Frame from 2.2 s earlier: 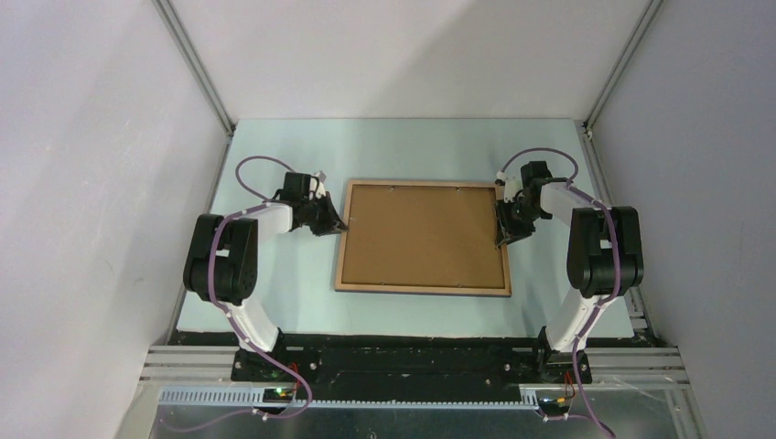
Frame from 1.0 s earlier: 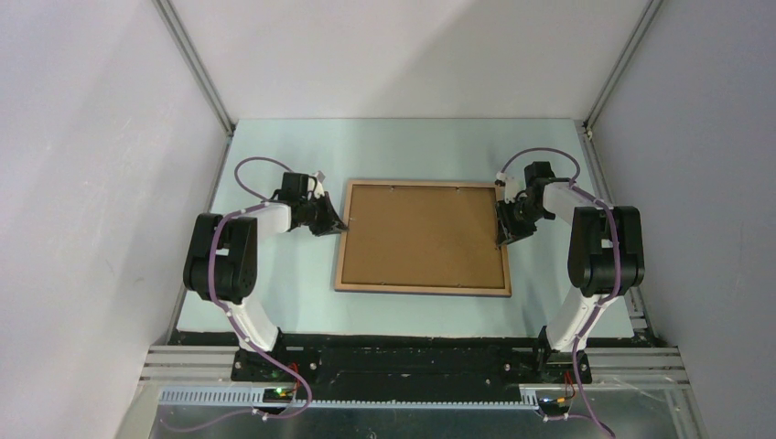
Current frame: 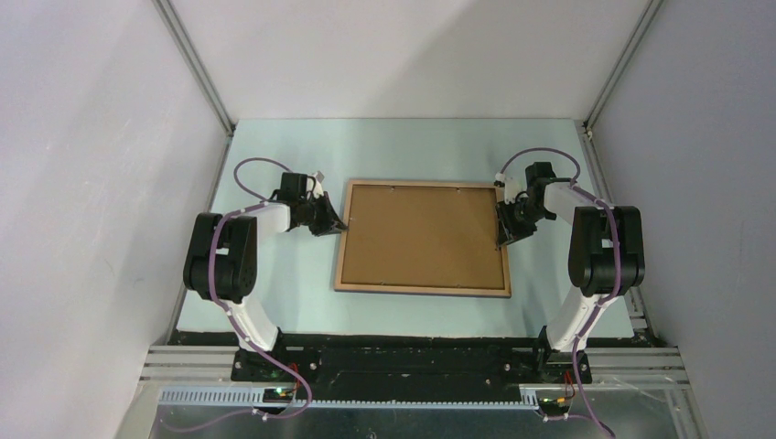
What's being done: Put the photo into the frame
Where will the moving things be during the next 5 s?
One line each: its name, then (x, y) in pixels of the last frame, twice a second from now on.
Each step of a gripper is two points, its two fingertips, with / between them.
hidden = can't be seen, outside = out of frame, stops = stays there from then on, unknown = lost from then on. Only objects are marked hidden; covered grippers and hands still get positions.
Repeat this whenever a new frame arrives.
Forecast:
robot's left gripper: (346, 230)/(346, 230) (346, 230)/(346, 230) (346, 230)/(346, 230) (349, 228)/(349, 228) (352, 223)/(352, 223) (352, 222)/(352, 222) (345, 222)/(353, 218) (323, 195)/(342, 193) (298, 188)/(330, 192) (277, 190)/(313, 195) (282, 199)/(317, 208)
robot's right gripper: (499, 244)/(505, 243) (498, 245)/(509, 243) (497, 242)/(504, 241) (500, 233)/(505, 233) (501, 221)/(506, 221) (496, 221)/(507, 221) (496, 214)/(512, 213) (493, 205)/(521, 197) (496, 197)/(530, 184) (499, 205)/(531, 191) (464, 254)/(484, 231)

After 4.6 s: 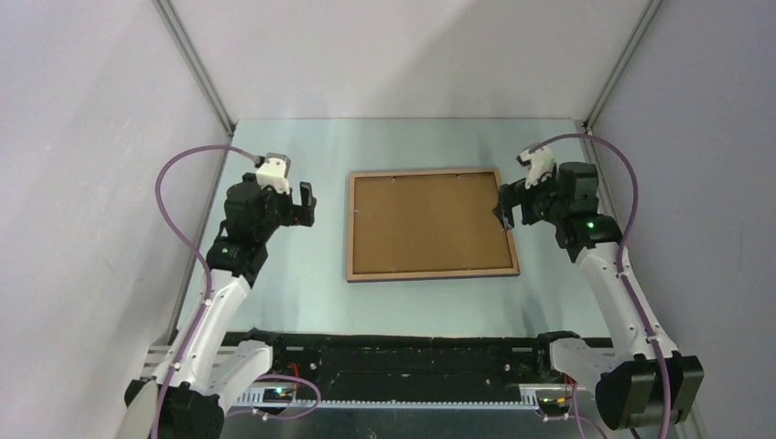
blue picture frame with beach photo: (430, 223) (430, 223) (430, 223) (430, 223) (430, 223) (424, 222) (417, 217) (418, 212) (418, 207) stops
robot's left gripper: (277, 193)/(313, 199) (283, 200)/(318, 209) (285, 201)/(319, 211) (285, 202)/(320, 212) (285, 202)/(320, 212) (286, 201)/(319, 215) (313, 209)/(338, 238) (365, 207)/(372, 245) (392, 202)/(391, 235) (410, 212)/(408, 231) (417, 217)/(416, 225)
robot's right gripper: (493, 210)/(524, 195) (461, 258)/(480, 234) (457, 278)/(468, 253) (458, 284)/(464, 265) (460, 277)/(462, 271) (453, 277)/(454, 272) (433, 271)/(434, 267) (430, 242)/(431, 239) (439, 233)/(440, 230) (444, 231)/(445, 228) (447, 229)/(449, 227)

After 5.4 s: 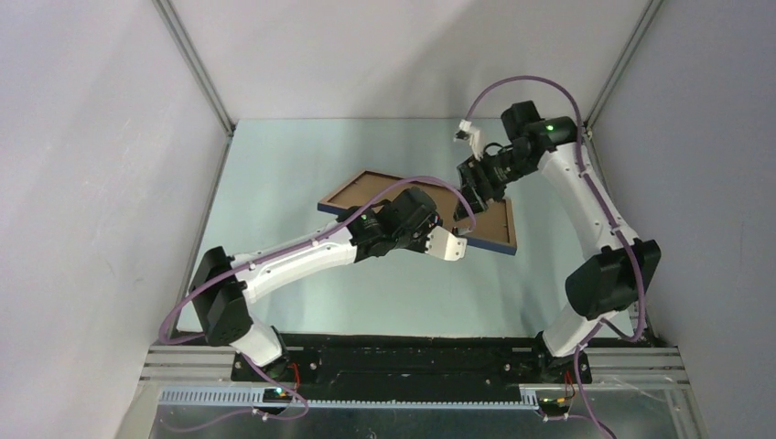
blue picture frame with beach photo: (423, 209) (424, 206) (427, 207) (424, 210) (409, 203) (393, 196) (383, 194) (378, 191) (383, 196) (397, 208) (409, 217)
robot's left gripper: (415, 221)/(414, 229) (414, 205)/(414, 213) (421, 198)/(422, 206) (419, 183)/(422, 190) (412, 171)/(417, 177) (398, 161)/(403, 165) (389, 155)/(395, 157) (370, 146)/(375, 144) (353, 160)/(357, 157) (362, 181)/(366, 178) (371, 205)/(378, 200)
robot's right gripper: (455, 218)/(465, 207) (486, 187)/(503, 176) (512, 178)/(533, 173) (543, 178)/(567, 175) (540, 182)/(561, 181) (530, 187)/(549, 189) (514, 193)/(532, 195) (502, 197)/(519, 199) (488, 206)/(504, 208) (464, 213)/(480, 218) (464, 219)/(480, 225)

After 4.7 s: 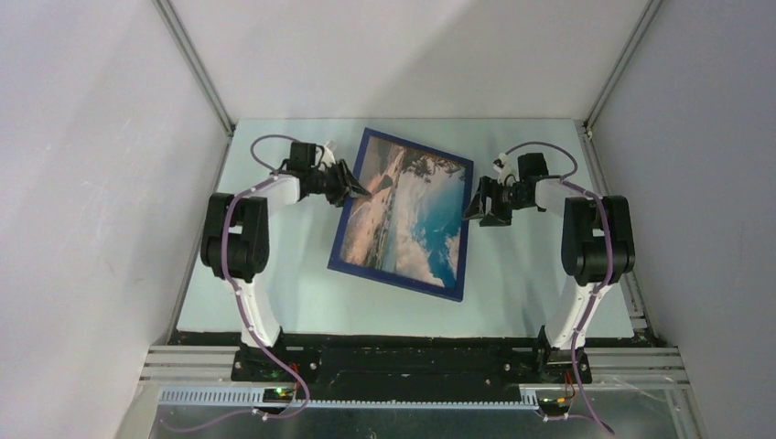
blue picture frame with beach photo: (404, 213) (413, 219) (418, 221) (418, 223) (417, 226) (418, 226) (425, 226) (443, 229) stops
robot's left gripper: (365, 200)/(371, 195) (375, 211)/(384, 205) (376, 217)/(391, 205) (362, 218)/(384, 206) (349, 222)/(375, 214) (348, 236)/(375, 236) (361, 245)/(385, 251) (392, 271)/(409, 284) (390, 246)/(407, 262) (358, 170)/(384, 177) (357, 182)/(382, 181)
robot's right gripper: (463, 217)/(479, 223) (464, 219)/(480, 225) (470, 217)/(486, 224) (473, 216)/(488, 223) (475, 218)/(492, 225) (470, 205)/(488, 208) (464, 201)/(482, 203) (463, 188)/(480, 186) (474, 186)/(495, 181) (496, 220)/(517, 209) (506, 280)/(524, 263)

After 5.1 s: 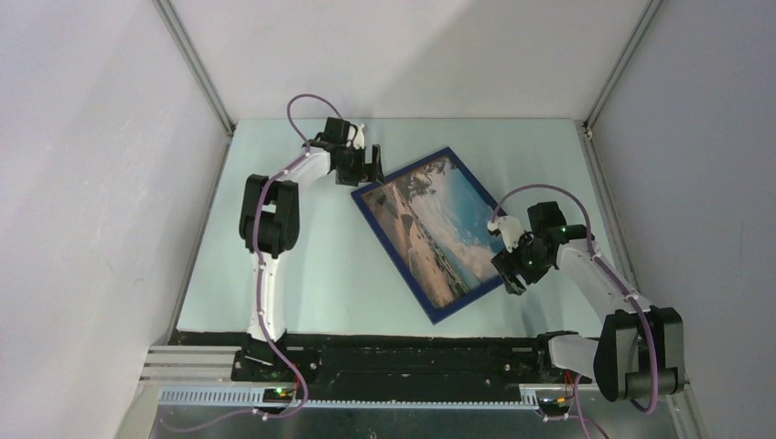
blue picture frame with beach photo: (445, 232) (445, 232) (439, 233) (428, 223) (423, 213) (420, 210) (418, 211) (418, 211) (419, 211) stops
robot's left gripper: (359, 184)/(384, 182) (366, 188)/(390, 185) (357, 203)/(380, 204) (341, 221)/(364, 221) (337, 234)/(361, 234) (336, 250)/(359, 252) (328, 247)/(353, 250) (332, 220)/(358, 220) (340, 217)/(366, 215) (347, 218)/(373, 218) (334, 204)/(362, 205)
robot's right gripper: (508, 290)/(525, 273) (511, 293)/(528, 277) (516, 277)/(535, 263) (515, 247)/(535, 234) (504, 203)/(525, 192) (499, 200)/(521, 190) (500, 202)/(522, 192) (500, 208)/(523, 202) (499, 210)/(522, 208) (505, 211)/(528, 212) (515, 210)/(539, 213)

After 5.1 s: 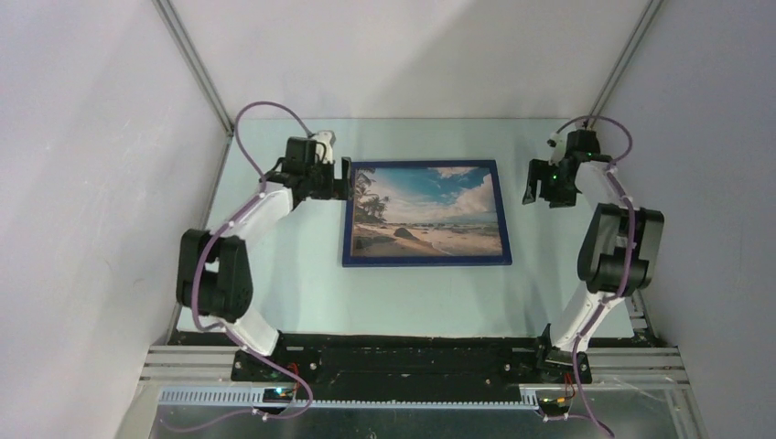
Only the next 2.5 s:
robot's left gripper: (322, 190)/(352, 192) (277, 184)/(312, 185) (236, 193)/(276, 190) (226, 204)/(267, 198) (232, 211)/(272, 204) (230, 206)/(269, 198)
robot's right gripper: (524, 202)/(548, 205) (539, 197)/(573, 201) (549, 203)/(587, 207) (552, 228)/(592, 231) stops

